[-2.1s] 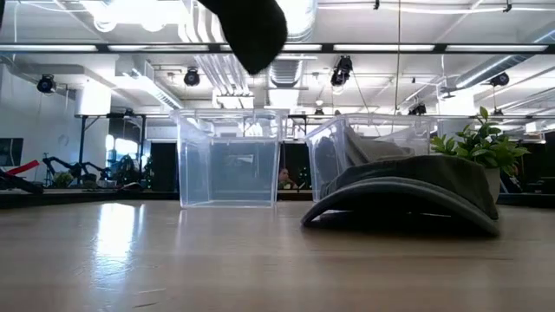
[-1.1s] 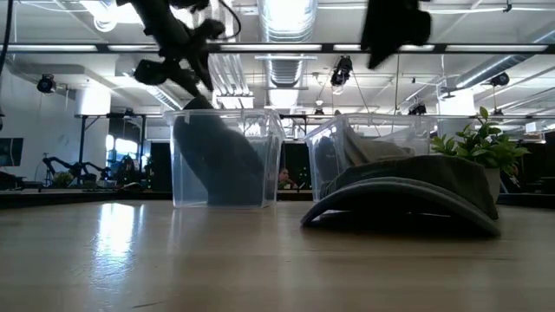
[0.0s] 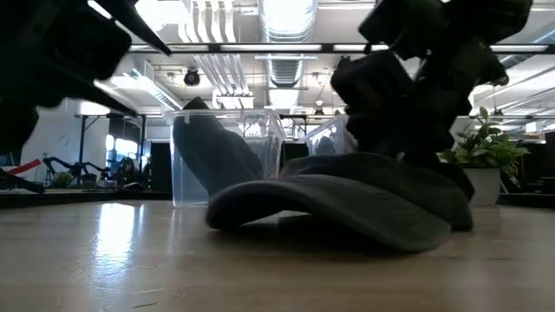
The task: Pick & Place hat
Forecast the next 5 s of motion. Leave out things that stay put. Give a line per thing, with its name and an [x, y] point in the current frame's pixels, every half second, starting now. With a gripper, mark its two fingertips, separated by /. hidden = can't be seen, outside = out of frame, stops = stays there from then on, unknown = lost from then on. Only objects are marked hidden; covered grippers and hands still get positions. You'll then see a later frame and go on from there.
black baseball cap: [218, 153] hidden hidden hidden hidden [218, 157] [232, 162] [225, 162] stops
dark green baseball cap: [341, 201] [283, 191] [224, 182] [206, 160] [215, 131] [223, 102] [232, 141] [222, 149] [223, 134] stops
robot's left gripper: [145, 94]/[176, 44] [196, 195]/[235, 135] [208, 150]/[229, 120] [172, 5]/[172, 4] outside [234, 53]/[234, 53] [256, 116]/[257, 116] [242, 138]/[245, 136] [241, 92]/[247, 88] [246, 8]/outside outside
robot's right gripper: [352, 209]/[373, 228] [299, 205]/[322, 224] [239, 181]/[269, 216] [319, 92]/[334, 118] [336, 32]/[352, 48] [379, 63]/[396, 72] [386, 78]/[405, 86] [386, 75]/[405, 84] [383, 70]/[402, 80] [359, 34]/[371, 48] outside

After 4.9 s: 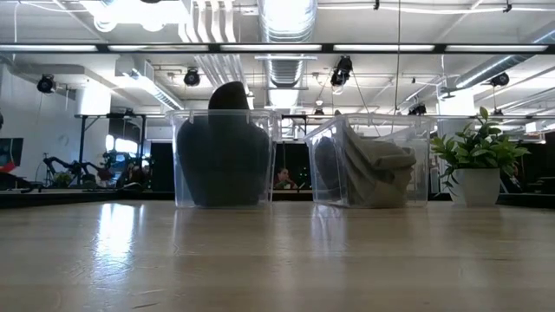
robot's left gripper: outside outside outside [154, 2]/outside [149, 76]/[146, 64] [138, 117]/[134, 107] [137, 76]/[132, 65] [141, 78]/[137, 67] [145, 82]/[141, 71] [143, 81]/[137, 77] [143, 79]/[138, 74]
robot's right gripper: outside outside [388, 4]/[377, 30] [407, 56]/[401, 78] [414, 94]/[409, 114] [433, 109]/[426, 128] [448, 60]/[436, 83] [457, 55]/[442, 79] stops

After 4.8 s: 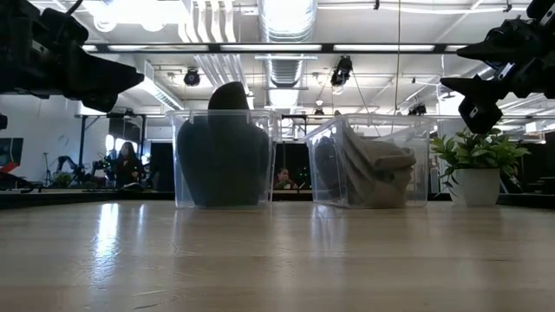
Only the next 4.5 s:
robot's right gripper: [457, 55]/[442, 79] [457, 55]/[442, 79] [458, 53]/[442, 76] [465, 56]/[444, 68] stops

